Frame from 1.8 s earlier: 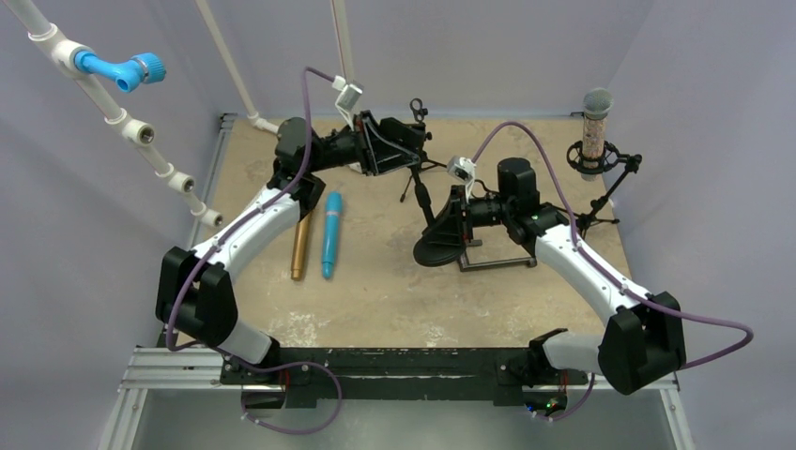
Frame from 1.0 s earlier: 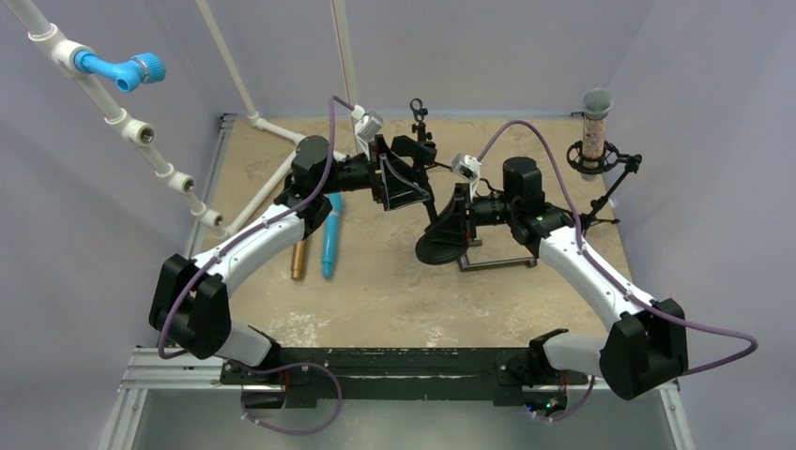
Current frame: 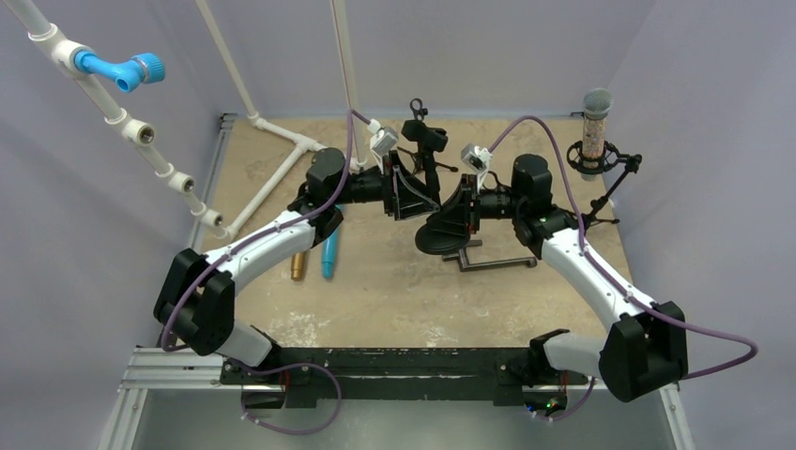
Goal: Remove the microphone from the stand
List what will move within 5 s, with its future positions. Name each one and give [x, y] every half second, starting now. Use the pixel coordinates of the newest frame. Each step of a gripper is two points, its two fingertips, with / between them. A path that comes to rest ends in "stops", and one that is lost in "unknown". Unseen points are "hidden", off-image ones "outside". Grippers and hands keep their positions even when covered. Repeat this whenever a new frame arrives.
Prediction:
black round-base microphone stand: [433, 195] [435, 194] [434, 197] [433, 201] [435, 208] [436, 213] [439, 209] [450, 192] [467, 166] [481, 149] [486, 150]
robot's left gripper: [436, 194]/[439, 206] [443, 195]/[444, 200] [443, 201]/[444, 204] [437, 204]/[438, 207] [440, 215]/[441, 218] [441, 218]/[442, 221] [440, 215]/[443, 224] [416, 184]/[426, 204] [410, 178]/[420, 199] stops
robot's right gripper: [426, 224]/[426, 220] [426, 225]/[427, 221] [428, 228]/[429, 219] [433, 223]/[438, 201] [431, 203]/[437, 188] [431, 199]/[434, 192] [433, 198]/[435, 193] [443, 174]/[448, 170] [461, 149]/[467, 146] [475, 132]/[481, 129] [481, 134]/[488, 131]

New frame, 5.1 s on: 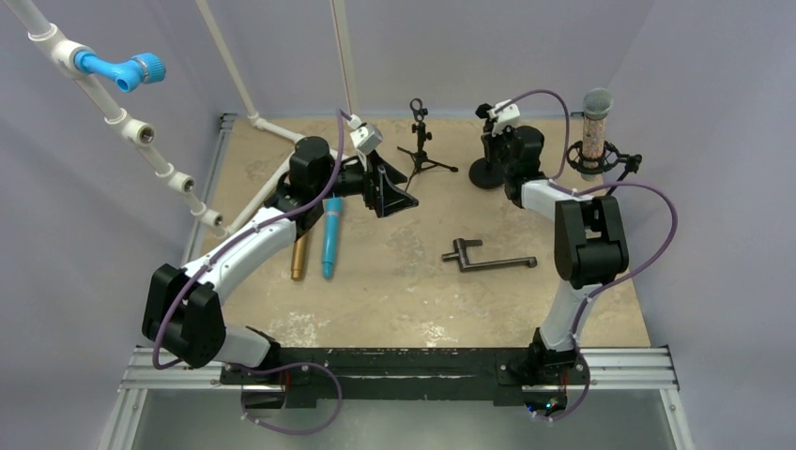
robot's left gripper: [407, 179]/[418, 200] [407, 179]/[418, 200] [402, 173]/[416, 199] [388, 172]/[408, 194] [386, 171]/[406, 192] stops
robot's right gripper: [483, 137]/[490, 135] [480, 163]/[494, 159] [475, 175]/[502, 168] [478, 184]/[512, 174] [485, 207]/[521, 190] [538, 193]/[587, 184] [579, 194]/[631, 196] [610, 205]/[654, 219] [604, 196]/[639, 208] [604, 187]/[628, 194] [603, 180]/[611, 181]

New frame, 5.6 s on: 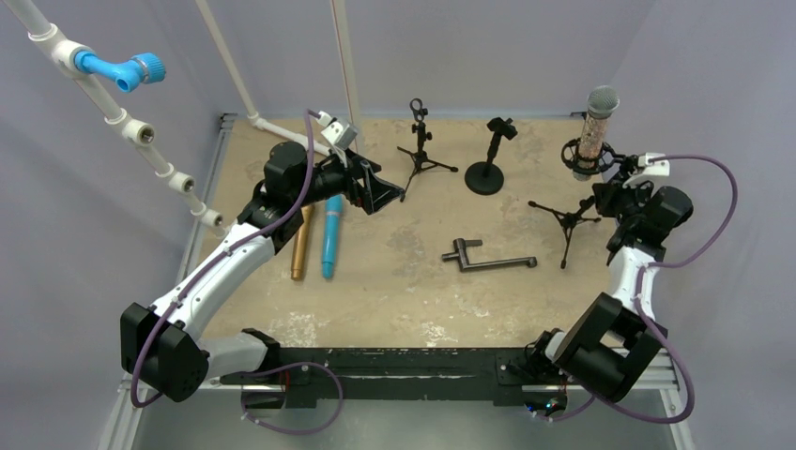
glittery microphone with silver head: [595, 129] [526, 142] [457, 155] [388, 167] [377, 187] [372, 193] [368, 190] [365, 185] stops
black tripod stand with shock mount: [587, 190] [530, 198] [473, 207] [416, 215] [401, 219] [399, 220] [398, 218] stops
robot's left gripper: [381, 167]/[403, 189] [374, 167]/[399, 188] [342, 171]/[371, 186] [311, 176]/[341, 188] [312, 180]/[340, 198] [325, 196]/[342, 230] [346, 182]/[359, 223] [366, 163]/[377, 206] [376, 168]/[382, 196] [377, 171]/[381, 187] [377, 173]/[381, 189]
robot's right gripper: [596, 183]/[599, 184] [552, 172]/[556, 171] [491, 171]/[494, 169] [415, 200]/[416, 198] [398, 205]/[400, 202] [400, 207]/[402, 204] [398, 202]/[400, 199] [398, 200]/[400, 197] [397, 200]/[399, 197] [398, 209]/[406, 197] [405, 232]/[419, 201]

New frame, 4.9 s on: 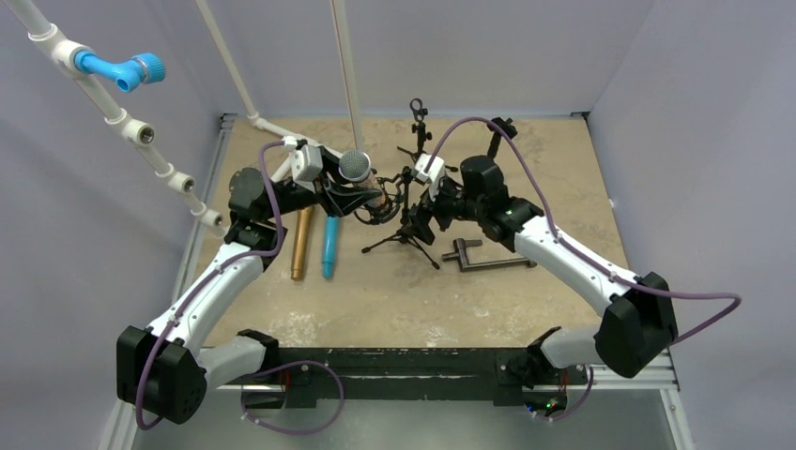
glittery microphone with silver head: [364, 181] [364, 182] [364, 184] [364, 184] [364, 184] [367, 188] [370, 189] [368, 186] [352, 161] [313, 167] [288, 202]
black tripod stand with shock mount: [397, 213] [397, 213] [397, 213] [397, 211] [398, 209] [398, 200] [399, 202] [400, 204] [404, 198] stops
robot's left gripper: [377, 173]/[381, 189] [377, 173]/[382, 189] [376, 175]/[381, 190] [376, 175]/[381, 191] [376, 174]/[381, 190] [380, 179]/[384, 195] [385, 183]/[386, 201] [385, 180]/[385, 199] [368, 150]/[368, 171] [321, 155]/[331, 168] [284, 191]/[297, 195]
robot's right gripper: [404, 230]/[420, 198] [408, 245]/[418, 218] [394, 222]/[404, 210] [391, 213]/[399, 201] [389, 206]/[393, 202] [392, 207]/[393, 206] [394, 208]/[396, 208] [397, 209]/[399, 209] [404, 199]/[406, 199] stops

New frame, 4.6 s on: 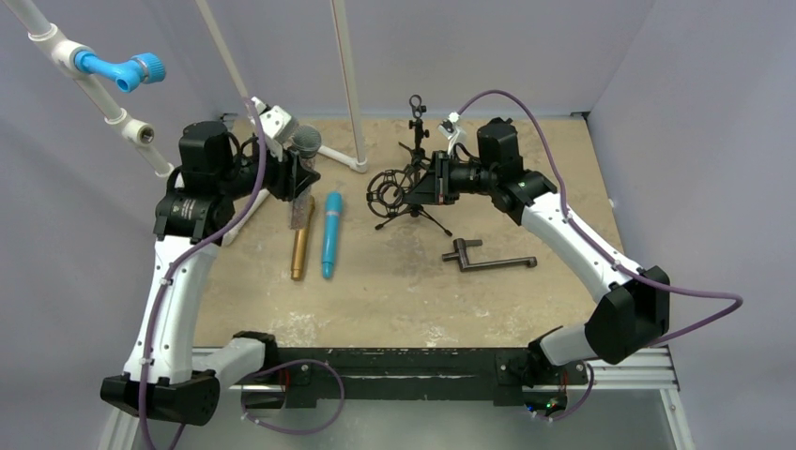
glittery microphone with silver head: [302, 174] [283, 213] [272, 231] [271, 237] stops
robot's left gripper: [306, 163]/[318, 173] [281, 202]/[293, 205] [270, 218]/[283, 219] [272, 227]/[285, 227] [273, 231]/[285, 231] [267, 232]/[281, 232] [269, 233]/[283, 234] [267, 231]/[285, 232] [258, 203]/[285, 207] [284, 194]/[310, 203] [271, 174]/[307, 192]
robot's right gripper: [405, 198]/[406, 198] [404, 198]/[406, 198] [404, 198]/[406, 197] [403, 198]/[405, 197] [403, 198]/[405, 198] [403, 198]/[405, 198] [403, 198]/[404, 198] [403, 197]/[405, 197] [403, 198]/[407, 197] [403, 198]/[417, 190] [431, 211]/[453, 191]

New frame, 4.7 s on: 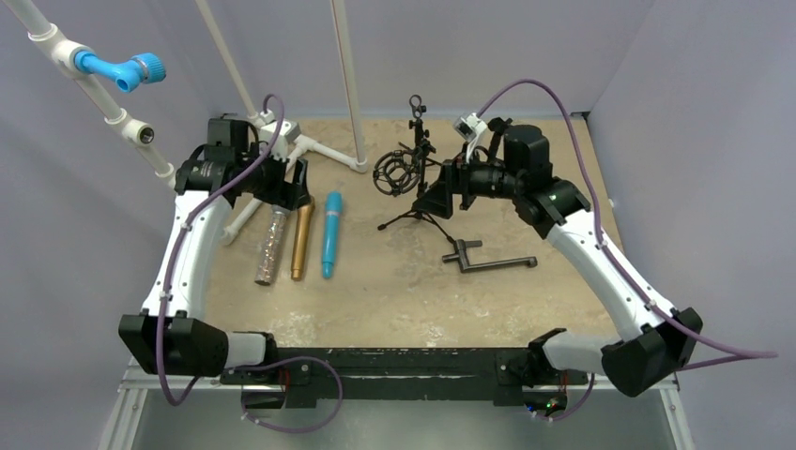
black tripod stand with shock mount: [412, 186] [412, 186] [412, 186] [411, 183] [412, 172] [410, 166] [411, 170] [417, 183] [418, 196] [417, 194] [413, 183]
robot's left gripper: [282, 188]/[310, 200] [273, 177]/[309, 197] [284, 194]/[316, 215] [293, 192]/[323, 214] [326, 186]/[349, 209] [384, 186]/[399, 208] [407, 188]/[419, 210] [414, 213]/[412, 239] [426, 224]/[422, 239] [425, 233]/[424, 237] [416, 212]/[417, 215]
robot's right gripper: [414, 203]/[430, 187] [438, 215]/[459, 197] [417, 188]/[431, 173] [411, 167]/[413, 165] [415, 154]/[416, 152] [412, 152]/[414, 151] [410, 157]/[411, 156] [410, 169]/[409, 167] [407, 185]/[406, 183] [407, 186]/[405, 180] [411, 181]/[417, 164]

